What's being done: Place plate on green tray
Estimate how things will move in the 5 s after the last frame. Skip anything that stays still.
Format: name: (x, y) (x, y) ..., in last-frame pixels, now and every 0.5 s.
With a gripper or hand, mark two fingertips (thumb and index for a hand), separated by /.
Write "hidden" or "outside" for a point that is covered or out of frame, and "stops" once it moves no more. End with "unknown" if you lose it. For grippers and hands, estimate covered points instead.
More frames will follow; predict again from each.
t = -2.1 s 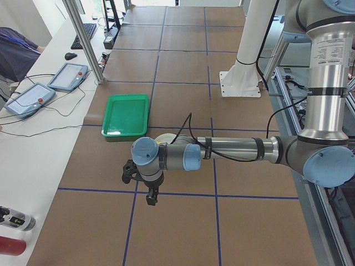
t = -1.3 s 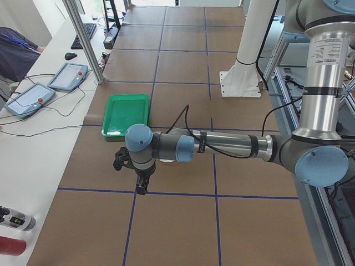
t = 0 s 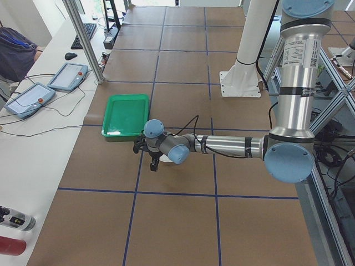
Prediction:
white plate with yellow utensil: (168, 147) (168, 147) (168, 147) (168, 147) (168, 147) (172, 142) (176, 136) (165, 129) (148, 120) (132, 112) (128, 112)
green handheld tool: hidden (14, 20) (16, 22) (20, 25) (24, 28) (23, 32) (22, 36) stops
robot gripper: (153, 171)/(155, 169) (156, 170)/(158, 168) (158, 168)/(160, 167) (159, 167)/(161, 165) (160, 166)/(163, 164) (163, 162)/(165, 160) (165, 158)/(167, 155) (154, 150)/(156, 146) (138, 139)/(139, 136) (121, 128)/(123, 125) (119, 126)/(121, 124)
human hand on the left: outside (12, 19)/(11, 15) (14, 21)/(13, 17) (17, 25)/(15, 21) (19, 29)/(18, 25) (18, 32)/(18, 31) (17, 35)/(18, 36) stops
human hand on the right: outside (25, 17)/(30, 21) (34, 25)/(39, 28) (49, 39)/(54, 40) (64, 52)/(70, 53) (65, 51)/(71, 52) stops

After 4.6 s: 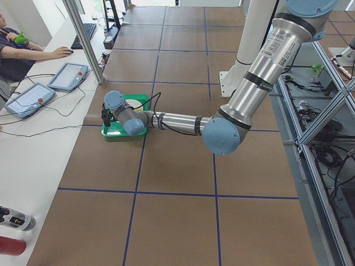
robot gripper: (119, 126)/(120, 124) (119, 126)/(121, 124) (120, 126)/(122, 124) (120, 125)/(122, 123) (120, 124)/(121, 121) (121, 133)/(123, 131) (123, 142)/(125, 140) (134, 169)/(137, 167) (150, 205)/(153, 202) (160, 205)/(162, 202) (170, 205)/(171, 202)

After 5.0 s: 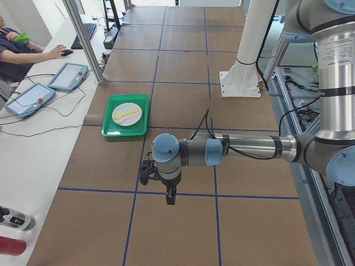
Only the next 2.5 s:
human hand on the right: (61, 48)/(67, 48) (64, 49)/(70, 49) (67, 50)/(73, 51) stops

